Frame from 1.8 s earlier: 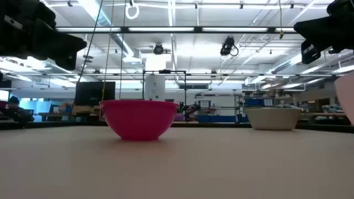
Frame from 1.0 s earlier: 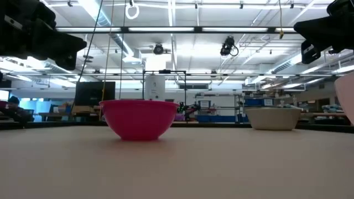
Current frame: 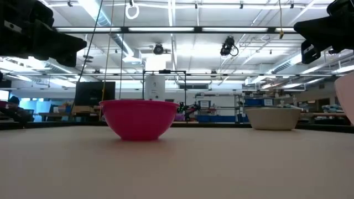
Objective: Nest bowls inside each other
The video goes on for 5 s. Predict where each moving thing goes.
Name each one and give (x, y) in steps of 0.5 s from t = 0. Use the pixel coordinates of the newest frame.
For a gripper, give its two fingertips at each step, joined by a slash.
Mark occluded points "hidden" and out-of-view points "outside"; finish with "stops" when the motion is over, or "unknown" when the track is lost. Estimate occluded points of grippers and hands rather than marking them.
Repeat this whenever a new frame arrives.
pale pink bowl: (352, 100) (352, 100) (352, 100) (352, 100) (352, 100) (352, 99) (287, 82) (239, 75) (261, 95) (268, 106) (269, 107)
robot's left gripper: (85, 45)/(82, 43) (86, 18)/(84, 16) (96, 34)/(94, 32) (101, 42)/(100, 41) (101, 42)/(101, 42) (102, 34)/(102, 33) (104, 39)/(105, 38) (109, 50)/(109, 50) (109, 54)/(110, 54) stops
robot's right gripper: (296, 28)/(295, 29) (294, 5)/(293, 6) (273, 41)/(273, 42) (277, 24)/(275, 26) (318, 26)/(310, 39) outside (281, 84)/(280, 84) (255, 68)/(256, 68) (280, 87)/(281, 87) (281, 92)/(287, 90) (292, 101)/(297, 98)

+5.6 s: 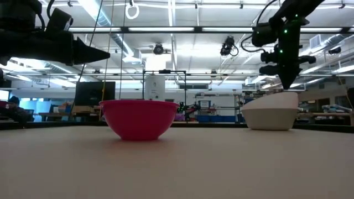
translucent teal bowl: hidden hidden hidden hidden hidden (31, 74) (164, 55) (190, 61) (198, 64) (233, 88) (258, 99)
robot's left gripper: (109, 56)/(110, 56) (109, 57)/(110, 57) (101, 58)/(99, 56) outside outside (64, 60)/(64, 60) (156, 49)/(156, 49) (178, 53)/(179, 53) (183, 49)/(184, 49) (161, 47)/(165, 48) (156, 51)/(160, 52)
robot's right gripper: (287, 90)/(287, 89) (291, 102)/(292, 102) (245, 68)/(247, 70) (212, 56)/(213, 59) (215, 61)/(217, 64) (210, 51)/(211, 53) (197, 25)/(200, 28) (201, 48)/(205, 48) (209, 60)/(209, 60) (242, 80)/(242, 80) (267, 92)/(268, 92)

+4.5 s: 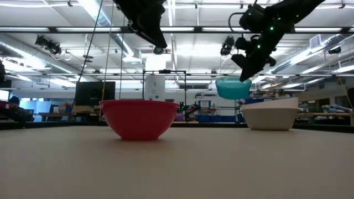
translucent teal bowl: (233, 88) (258, 99) hidden hidden hidden hidden hidden hidden hidden hidden hidden
orange bowl with blue interior: hidden hidden hidden hidden hidden hidden (177, 78) (190, 77) (194, 75) (196, 82) (197, 112)
robot's left gripper: (161, 47)/(165, 48) (156, 51)/(160, 52) (158, 73)/(160, 74) (127, 111)/(128, 116) (132, 108)/(133, 112) (130, 118)/(130, 119) (167, 88)/(166, 88) (178, 90)/(178, 91) (187, 86)/(186, 87) (194, 78)/(192, 83) (197, 93)/(196, 97)
robot's right gripper: (242, 80)/(242, 80) (267, 92)/(268, 92) (270, 101)/(276, 101) (265, 81)/(271, 83) (254, 76)/(259, 79) (243, 64)/(247, 69) (238, 56)/(240, 62) (209, 56)/(213, 57) (203, 68)/(208, 67) (212, 71)/(212, 71) (220, 91)/(220, 91)

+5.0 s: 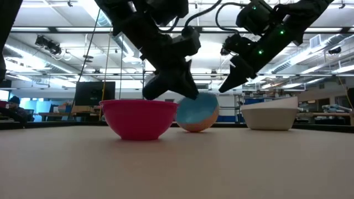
orange bowl with blue interior: (197, 112) (201, 117) (202, 118) (203, 119) (228, 95) (252, 87) (263, 103) (265, 107) stops
robot's left gripper: (197, 93)/(196, 97) (188, 81)/(187, 82) (174, 83)/(174, 84) (160, 106)/(160, 107) (158, 88)/(159, 89) (158, 85)/(159, 86) (157, 86)/(158, 87) (155, 89)/(155, 89) (154, 79)/(154, 79) (132, 84)/(133, 84) (120, 91)/(122, 91)
robot's right gripper: (220, 91)/(220, 91) (213, 82)/(217, 84) (210, 112)/(215, 114) (208, 123)/(212, 124) (215, 103)/(215, 103) (261, 81)/(261, 81) (272, 106)/(274, 105) (263, 87)/(269, 87) (249, 50)/(253, 55) (233, 48)/(234, 55) (218, 55)/(219, 63)

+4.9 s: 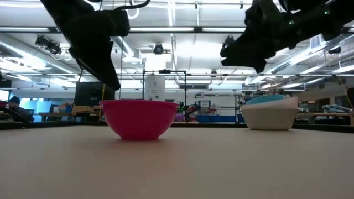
magenta plastic bowl: (139, 119) (137, 119) (137, 111) (145, 94) (161, 81) (160, 79) (166, 72) (209, 87) (257, 90) (265, 95) (273, 100)
robot's left gripper: (119, 89)/(120, 88) (130, 119)/(135, 120) (141, 121)/(141, 121) (152, 86)/(152, 86) (157, 74)/(158, 75) (161, 70)/(161, 71) (168, 59)/(168, 59) (176, 46)/(181, 51) (172, 50)/(176, 56) (166, 77)/(168, 84) (161, 89)/(162, 94)
robot's right gripper: (222, 55)/(223, 63) (202, 47)/(203, 56) (202, 50)/(203, 59) (197, 42)/(200, 49) (195, 28)/(200, 33) (179, 53)/(184, 54) (176, 66)/(182, 63) (209, 81)/(209, 81) (263, 86)/(263, 86) (272, 102)/(278, 100) (276, 96)/(284, 94)

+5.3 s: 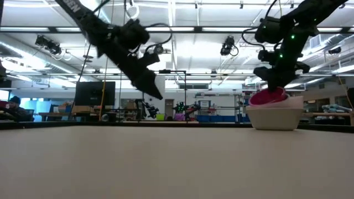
magenta plastic bowl: (268, 99) (257, 93) (243, 111) (233, 114) (223, 116) (213, 119) (216, 117) (218, 116) (220, 118) (221, 120) (222, 121)
robot's left gripper: (159, 96)/(162, 99) (154, 94)/(156, 96) (153, 80)/(155, 81) (136, 51)/(137, 47) (133, 50)/(133, 47) (132, 54)/(133, 51) stops
robot's right gripper: (270, 93)/(277, 92) (256, 85)/(262, 86) (239, 67)/(242, 69) (234, 53)/(235, 57) (222, 100)/(222, 100) (218, 115)/(219, 115) (213, 109)/(214, 108) (216, 124)/(217, 124) (215, 105)/(215, 105) (216, 113)/(218, 110) (219, 116)/(221, 114)

